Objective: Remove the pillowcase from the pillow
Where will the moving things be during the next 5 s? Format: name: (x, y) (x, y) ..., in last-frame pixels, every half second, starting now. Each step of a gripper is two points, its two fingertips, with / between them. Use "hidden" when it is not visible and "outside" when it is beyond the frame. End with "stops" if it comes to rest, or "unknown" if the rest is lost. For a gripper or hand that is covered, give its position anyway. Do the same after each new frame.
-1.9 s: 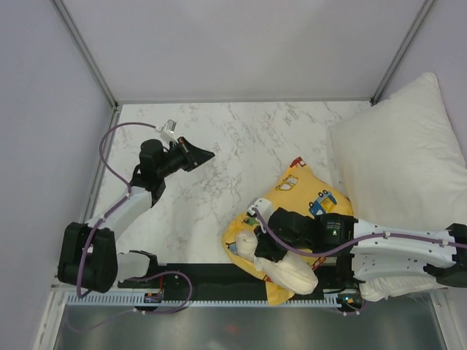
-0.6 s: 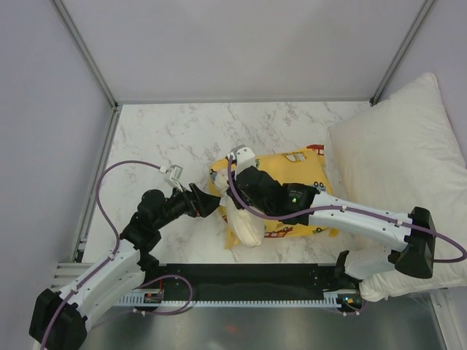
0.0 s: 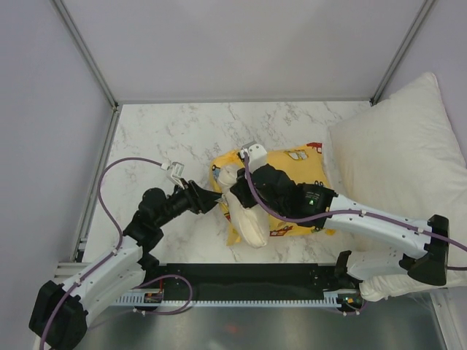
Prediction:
yellow car-print pillowcase: (274, 193) (279, 192) (284, 192) (286, 192) (288, 193) (289, 193) (271, 171) (264, 166) (271, 168) (282, 168) (282, 169)
small white pillow: (269, 198) (272, 197) (276, 198) (277, 199) (278, 201) (276, 202) (259, 190) (252, 185) (258, 183) (268, 179) (268, 180)
robot's left gripper: (215, 192)/(224, 194) (223, 191)/(230, 192) (231, 191)/(231, 191) (228, 189)/(228, 189) (229, 188)/(229, 188) (232, 185)/(232, 185) (231, 175)/(231, 175) (223, 165)/(223, 165) (174, 161)/(190, 152) (190, 178)/(203, 168) (200, 178)/(212, 169)
robot's right gripper: (232, 189)/(233, 188) (232, 192)/(233, 191) (234, 201)/(235, 200) (233, 213)/(234, 213) (231, 221)/(231, 220) (232, 224)/(232, 223) (230, 233)/(231, 233) (225, 215)/(226, 214) (226, 192)/(227, 192) (220, 189)/(220, 189) (217, 190)/(218, 190)

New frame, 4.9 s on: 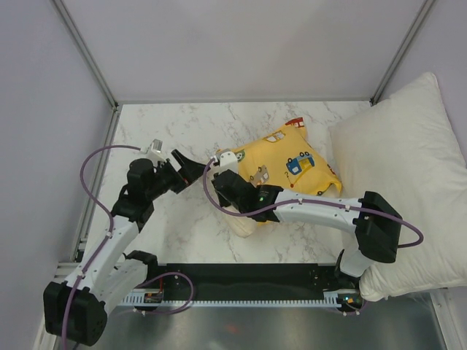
yellow car-print pillowcase: (281, 168) (284, 170) (287, 172) (287, 172) (288, 175) (284, 180) (281, 181) (279, 179) (273, 167) (277, 159) (283, 152)
small white pillow: (267, 179) (269, 181) (272, 183) (272, 184) (269, 187) (263, 191) (258, 193) (253, 193) (244, 188) (247, 177) (251, 166)
robot's left gripper: (197, 177)/(209, 167) (205, 181)/(219, 172) (207, 182)/(222, 173) (219, 181)/(220, 181) (219, 188)/(221, 188) (213, 189)/(215, 189) (211, 190)/(213, 190) (208, 190)/(210, 190) (206, 188)/(208, 188) (206, 185)/(208, 185) (210, 155)/(212, 154)
robot's right gripper: (218, 190)/(219, 190) (217, 195)/(217, 194) (219, 193)/(220, 193) (212, 198)/(218, 194) (214, 188)/(240, 172) (234, 180)/(259, 170) (227, 189)/(250, 178) (252, 176)/(252, 176) (264, 162)/(264, 162) (264, 157)/(264, 157) (259, 169)/(281, 165)

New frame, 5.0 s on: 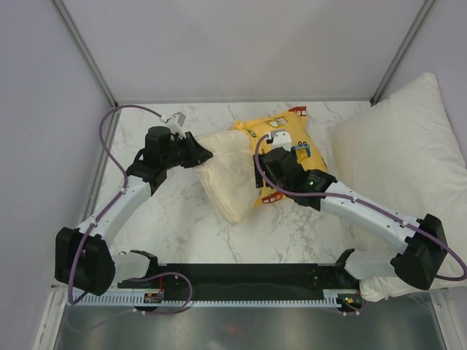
yellow car-print pillowcase: (283, 152) (280, 149) (277, 143) (281, 149) (265, 145) (260, 144) (255, 149) (255, 148) (257, 144) (262, 146) (273, 161)
small white pillow: (251, 165) (249, 163) (247, 159) (249, 161) (245, 167) (240, 166) (226, 163) (223, 163) (224, 163) (228, 165) (232, 172)
robot's left gripper: (209, 154)/(211, 154) (208, 153)/(210, 153) (206, 154)/(208, 153) (202, 148)/(215, 143) (192, 185)/(208, 179) (185, 193)/(201, 187) (194, 196)/(208, 191) (196, 202)/(211, 194) (196, 206)/(212, 198) (204, 209)/(209, 207) (203, 199)/(203, 199)
robot's right gripper: (258, 173)/(280, 169) (257, 177)/(278, 174) (257, 175)/(257, 175) (262, 175)/(262, 175) (257, 168)/(257, 168) (258, 155)/(258, 155) (239, 159)/(239, 159) (234, 163)/(234, 163) (231, 162)/(231, 162) (228, 173)/(228, 173) (240, 181)/(240, 181)

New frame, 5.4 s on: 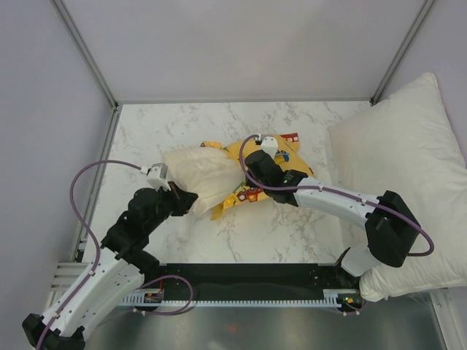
yellow car-print pillowcase: (265, 169) (261, 163) (287, 156) (286, 155) (281, 150) (276, 145) (275, 146) (274, 148) (274, 147) (274, 148) (273, 152)
small white pillow: (225, 174) (224, 170) (245, 157) (245, 156) (243, 154) (241, 156) (239, 157) (236, 157) (233, 159) (231, 160) (229, 159)
robot's left gripper: (195, 193)/(195, 193) (194, 189)/(194, 189) (216, 164)/(216, 164) (219, 162)/(219, 162) (213, 160)/(213, 160) (205, 158)/(205, 158) (200, 157)/(200, 157) (192, 157)/(192, 157) (177, 143)/(200, 148) (222, 159)/(239, 178) (223, 158)/(238, 174)
robot's right gripper: (250, 173)/(250, 173) (257, 164)/(257, 164) (246, 174)/(271, 168) (253, 187)/(277, 178) (263, 175)/(263, 175) (278, 158)/(278, 158) (293, 149)/(293, 149) (288, 154)/(288, 154) (278, 166)/(278, 166) (271, 165)/(271, 165) (267, 168)/(267, 168)

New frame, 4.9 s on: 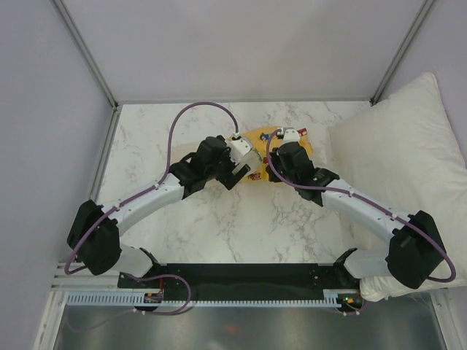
yellow car-print pillowcase: (274, 152) (271, 154) (267, 154) (263, 154) (265, 153) (267, 151) (263, 150) (268, 145) (263, 150) (260, 153) (260, 147)
small white pillow: (229, 160) (228, 156) (222, 159) (219, 161) (219, 161) (217, 158) (211, 155) (211, 154) (211, 159) (211, 163) (210, 165)
robot's left gripper: (222, 157)/(239, 175) (230, 168)/(230, 168) (222, 169)/(222, 169) (221, 170)/(221, 170) (222, 171)/(222, 171) (218, 160)/(218, 160) (208, 152)/(208, 152) (208, 149)/(208, 149) (205, 159)/(205, 159) (210, 161)/(210, 161) (212, 162)/(212, 162)
robot's right gripper: (268, 168)/(268, 168) (265, 158)/(284, 155) (275, 157)/(300, 154) (279, 151)/(303, 148) (294, 150)/(294, 150) (318, 145)/(318, 145) (321, 138)/(321, 138) (328, 128)/(328, 128) (295, 134)/(319, 134) (230, 166)/(252, 157) (240, 158)/(240, 158)

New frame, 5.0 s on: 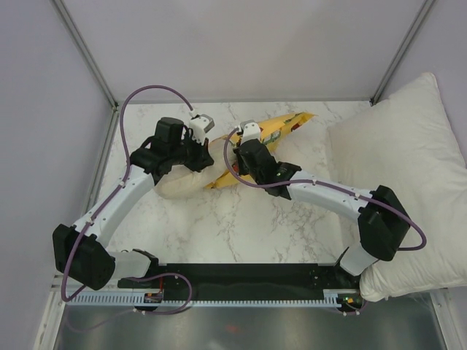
yellow car-print pillowcase: (260, 147) (269, 137) (278, 127) (286, 128) (291, 150) (294, 160) (291, 165) (291, 169) (288, 174) (275, 189) (270, 203)
small white pillow: (209, 166) (217, 162) (225, 158) (229, 157) (230, 167) (225, 177) (223, 179) (222, 180) (218, 183) (207, 189) (205, 198)
robot's left gripper: (213, 162)/(213, 162) (223, 158)/(223, 158) (227, 155)/(227, 155) (229, 153)/(229, 153) (214, 152)/(227, 164) (243, 167)/(255, 190) (246, 148)/(263, 169) (256, 159)/(268, 181) (268, 171)/(268, 172) (248, 188)/(249, 189) (247, 196)/(247, 197)
robot's right gripper: (241, 157)/(241, 157) (265, 140)/(265, 140) (282, 128)/(282, 128) (294, 125)/(294, 125) (289, 155)/(289, 155) (279, 170)/(279, 170) (272, 173)/(272, 173) (272, 177)/(272, 177) (280, 178)/(284, 177) (290, 158)/(316, 154) (257, 174)/(279, 162)

